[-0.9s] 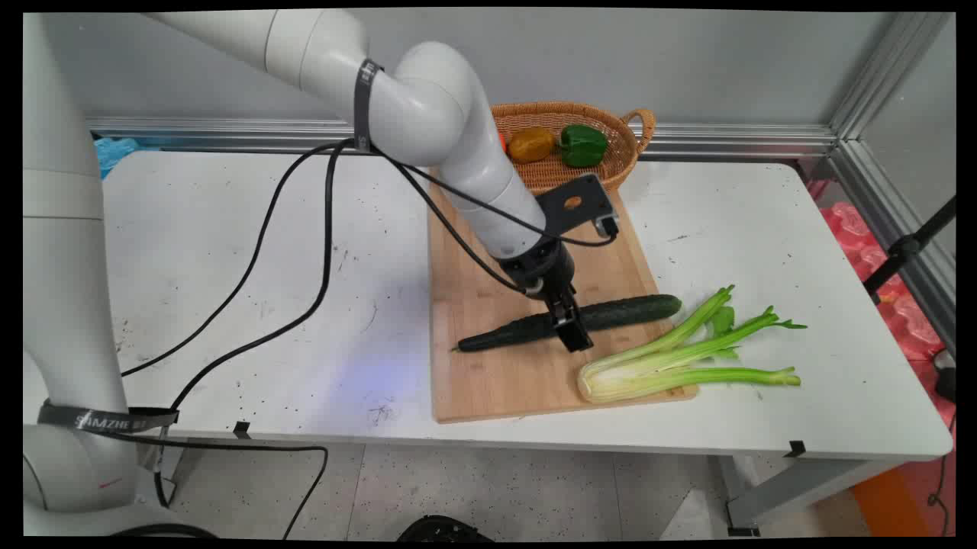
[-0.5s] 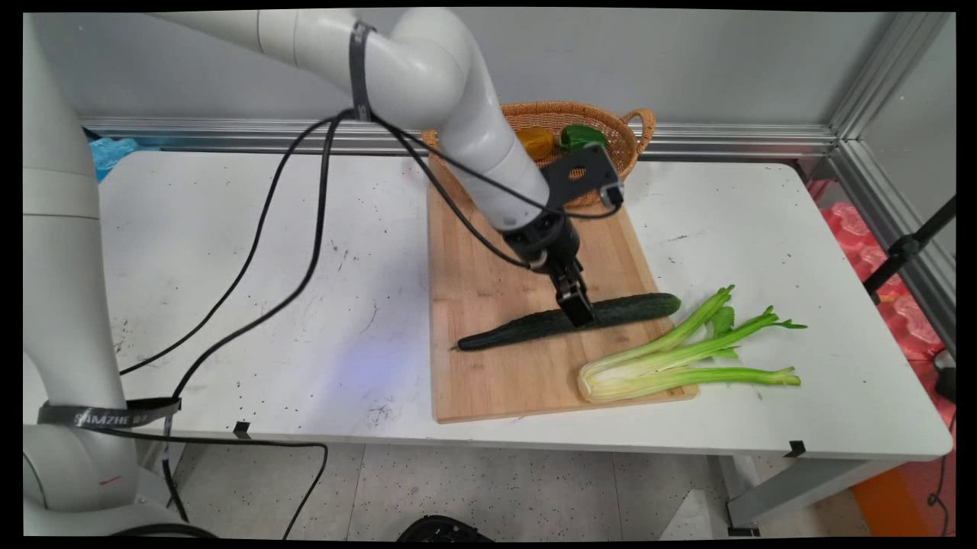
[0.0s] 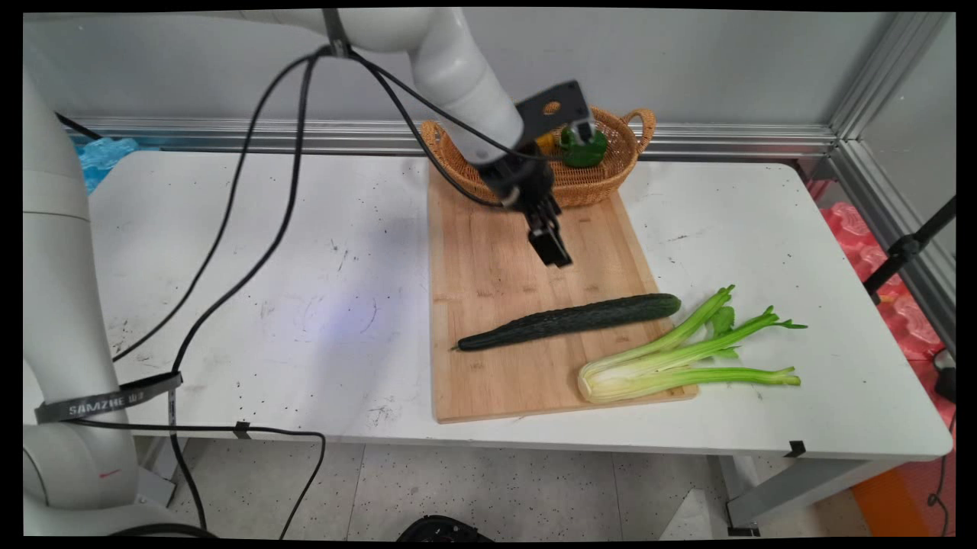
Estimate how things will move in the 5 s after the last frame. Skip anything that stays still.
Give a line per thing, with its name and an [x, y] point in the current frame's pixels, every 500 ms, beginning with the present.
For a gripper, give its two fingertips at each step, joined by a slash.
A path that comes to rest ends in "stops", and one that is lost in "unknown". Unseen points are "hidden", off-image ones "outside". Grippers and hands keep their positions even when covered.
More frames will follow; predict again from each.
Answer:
yellow-brown potato: [531, 145] [531, 145] [531, 145] [531, 145] [531, 145] [531, 145] [531, 145] [532, 144] [543, 133] [554, 122] [566, 128]
black robot gripper: [562, 264]/[556, 230] [522, 222]/[519, 191] [511, 178]/[507, 149] [515, 154]/[510, 128] [524, 144]/[517, 120] [532, 137]/[524, 116] [536, 145]/[528, 124] [540, 152]/[532, 131] [551, 142]/[543, 121] [563, 131]/[555, 112] [575, 138]/[567, 118]

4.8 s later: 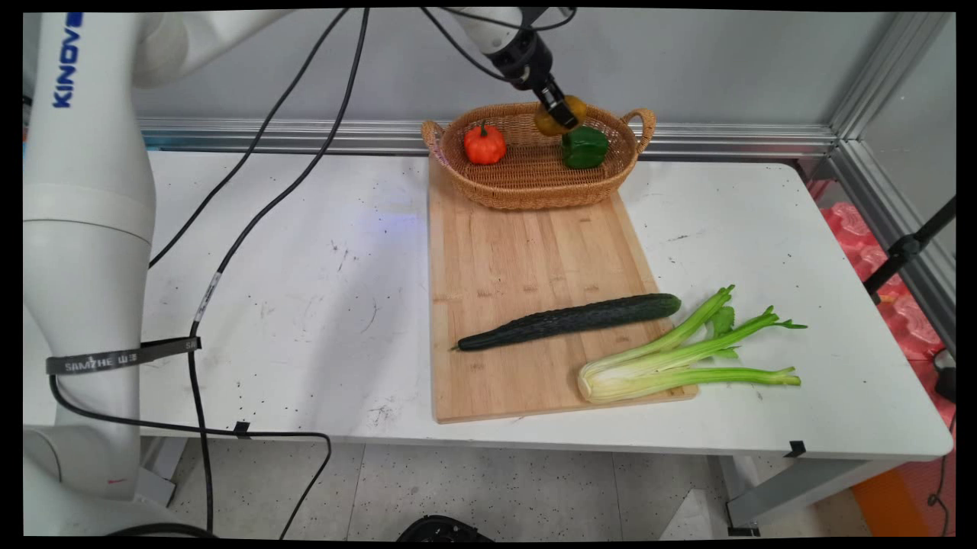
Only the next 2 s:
yellow-brown potato: [560, 116] [574, 146] [589, 177] [599, 208] [593, 240]
black robot gripper: [569, 125]/[562, 107] [584, 157]/[575, 136] [598, 189]/[589, 166] [608, 221]/[599, 196] [601, 253]/[592, 229]

